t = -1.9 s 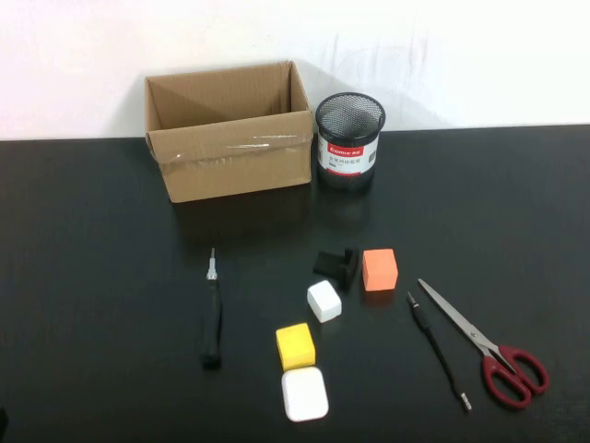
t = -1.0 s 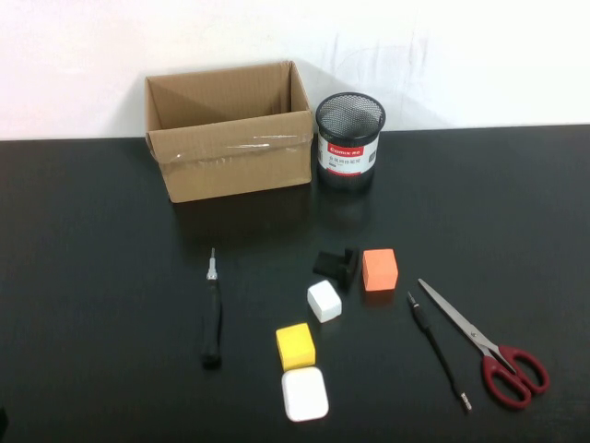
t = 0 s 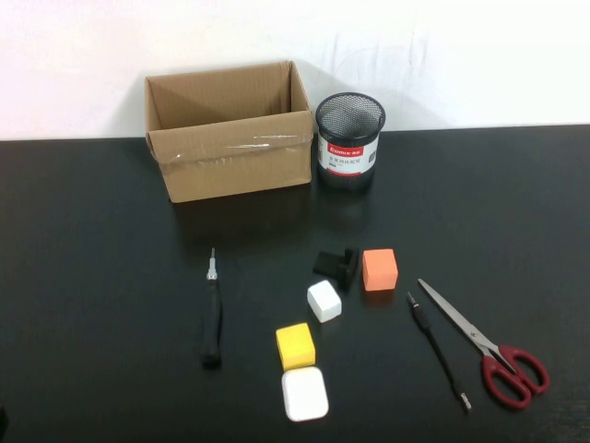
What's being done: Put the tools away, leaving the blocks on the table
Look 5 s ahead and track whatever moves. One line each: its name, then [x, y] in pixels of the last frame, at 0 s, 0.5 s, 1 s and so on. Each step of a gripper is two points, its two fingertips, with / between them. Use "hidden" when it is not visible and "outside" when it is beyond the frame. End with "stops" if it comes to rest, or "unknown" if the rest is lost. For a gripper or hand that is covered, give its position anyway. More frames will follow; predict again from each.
red-handled scissors: [494, 353] [494, 353] [494, 353] [494, 353] [494, 353] [494, 352] [492, 315] [460, 165] [372, 157] [285, 149] [232, 144]
robot's right gripper: outside outside outside outside [497, 292]/[524, 279] [468, 343]/[490, 322] [482, 332]/[487, 329] [441, 104]/[447, 101] [300, 5]/[306, 2] [234, 47]/[245, 39] [255, 30]/[271, 17]

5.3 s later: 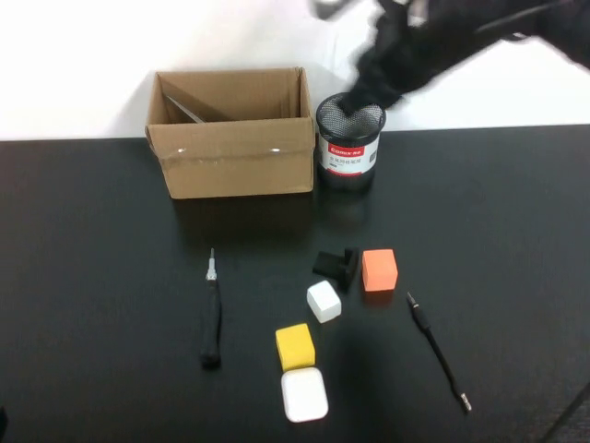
thin black metal-tipped tool: [439, 352] [439, 352] [439, 352] [429, 266] [372, 59] [364, 96] [356, 134] [357, 141] stops
robot's right gripper: [357, 84]/[368, 77] [421, 298]/[433, 294] [411, 321]/[429, 315] [438, 230]/[442, 228] [373, 20]/[377, 18] [342, 39]/[358, 33] [389, 35]/[401, 30] [532, 108]/[532, 108] [570, 226]/[570, 226] outside outside

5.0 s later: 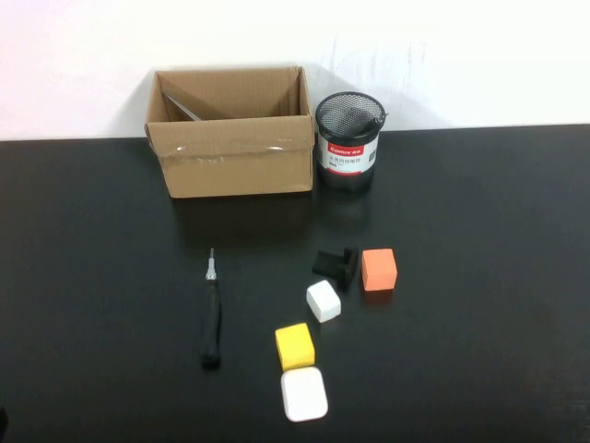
black-handled screwdriver: [212, 312] [212, 312] [212, 312] [212, 312] [212, 312] [212, 312] [212, 312] [212, 312] [209, 301] [206, 225] [214, 19]
robot's left gripper: outside outside outside outside outside outside [62, 239]/[90, 237] [173, 294]/[204, 291] [203, 297]/[229, 296] [218, 205]/[231, 207] outside

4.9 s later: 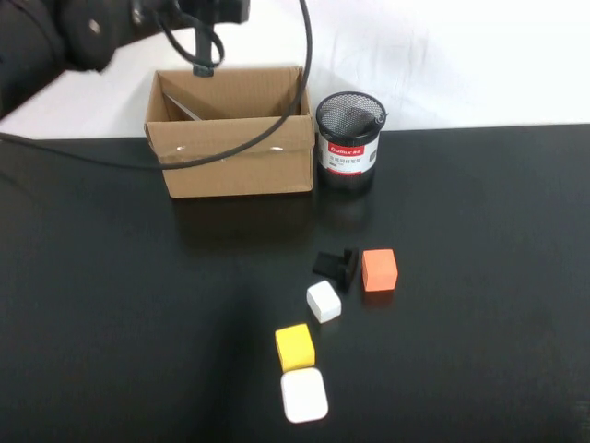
black-handled screwdriver: [204, 20] [256, 13] [308, 6] [349, 40] [347, 118] [339, 123] stops
robot's left gripper: outside [229, 14]/[242, 19] outside [359, 14]/[372, 18] [346, 20]/[365, 26] outside outside outside outside outside outside

